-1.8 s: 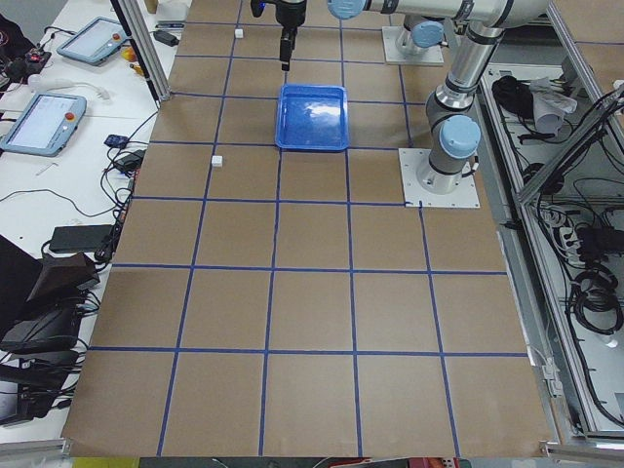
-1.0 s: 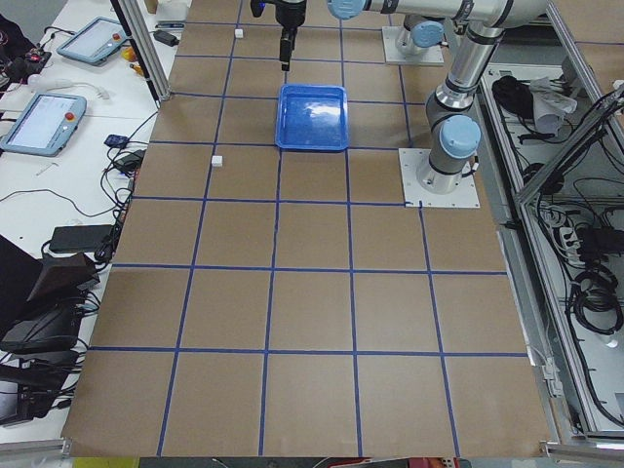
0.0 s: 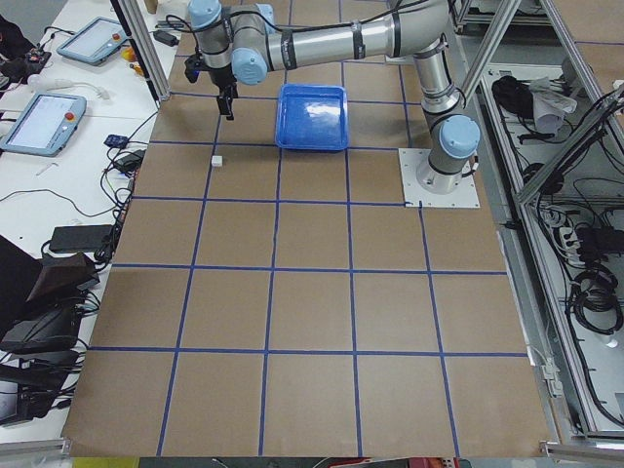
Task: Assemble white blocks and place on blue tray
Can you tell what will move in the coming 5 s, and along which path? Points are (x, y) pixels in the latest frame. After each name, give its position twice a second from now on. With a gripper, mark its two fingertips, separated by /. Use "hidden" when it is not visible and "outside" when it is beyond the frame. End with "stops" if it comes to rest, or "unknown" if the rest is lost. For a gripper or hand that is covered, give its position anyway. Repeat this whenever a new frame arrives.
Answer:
white block: (216, 161) (216, 161) (216, 161) (216, 161) (216, 161) (216, 161) (216, 161) (218, 160) (226, 154) (233, 148) (249, 137)
robot's left gripper: (232, 121)/(236, 101) (222, 149)/(227, 129) (221, 164)/(225, 145) (220, 169)/(224, 151) (217, 166)/(220, 155) (217, 165)/(219, 158) (216, 164)/(218, 157) (216, 162)/(218, 155) (219, 159)/(221, 152) (231, 152)/(232, 145) (247, 141)/(248, 134)
robot's right gripper: outside outside outside (261, 1)/outside (256, 9)/(238, 6) (250, 16)/(232, 14) (248, 22)/(231, 22) (248, 26)/(230, 26) (248, 29)/(230, 29) (247, 32)/(230, 33) (247, 34)/(232, 35)

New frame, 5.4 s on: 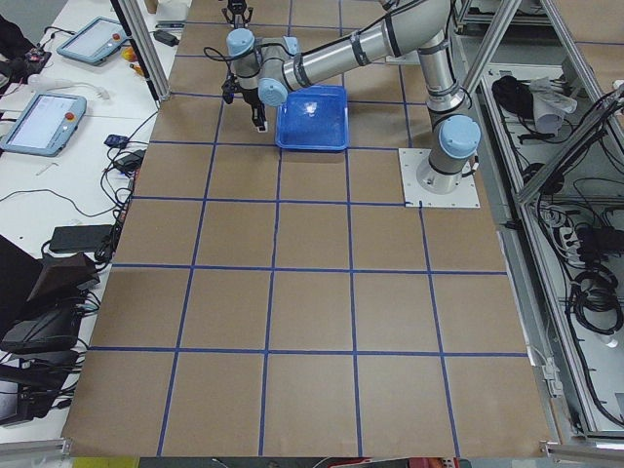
white block: (262, 128) (288, 123) (307, 119) (311, 119) (315, 120) stops
white block: hidden hidden (247, 17) (255, 11) (264, 6) (284, 16) hidden hidden hidden hidden hidden
robot's left gripper: (264, 130)/(264, 124) (291, 119)/(291, 113) (308, 123)/(308, 117) (312, 121)/(311, 115) (315, 122)/(315, 116) (316, 124)/(316, 116) (312, 126)/(311, 114) (311, 135)/(312, 122) (315, 136)/(315, 134) (316, 134)/(316, 133) (316, 129)/(316, 128)
robot's right gripper: (244, 35)/(235, 35) (245, 32)/(237, 33) (250, 17)/(243, 18) (261, 5)/(253, 7) (272, 11)/(264, 11) (291, 19)/(283, 18) (299, 41)/(290, 40) (306, 56)/(298, 55) (311, 68)/(303, 68) (310, 85)/(301, 85) (311, 96)/(302, 95)

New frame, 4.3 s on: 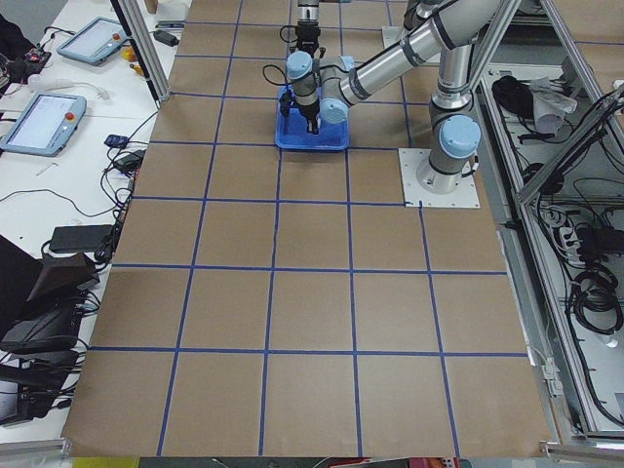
robot's right gripper: (311, 77)/(302, 77) (311, 92)/(302, 91) (312, 100)/(303, 99) (312, 106)/(303, 105) (310, 109)/(301, 109) (310, 112)/(302, 112) (314, 115)/(306, 115) (316, 116)/(308, 115) (319, 116)/(311, 116) stops

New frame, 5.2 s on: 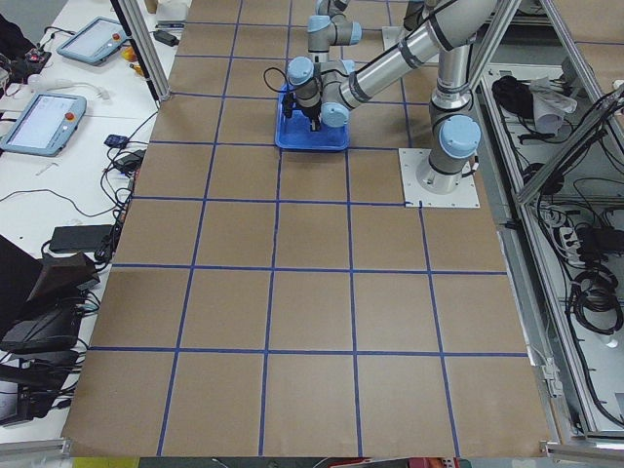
robot's left gripper: (318, 130)/(318, 130) (318, 130)/(318, 130) (318, 130)/(318, 130) (317, 129)/(317, 129) (307, 125)/(307, 124) (293, 122)/(295, 111) (283, 100)/(287, 82) (288, 82)/(291, 63) stops
robot's right gripper: (326, 117)/(309, 117) (324, 110)/(303, 107) (315, 92)/(298, 86) (296, 52)/(287, 44) (289, 10)/(289, 0) outside outside stops

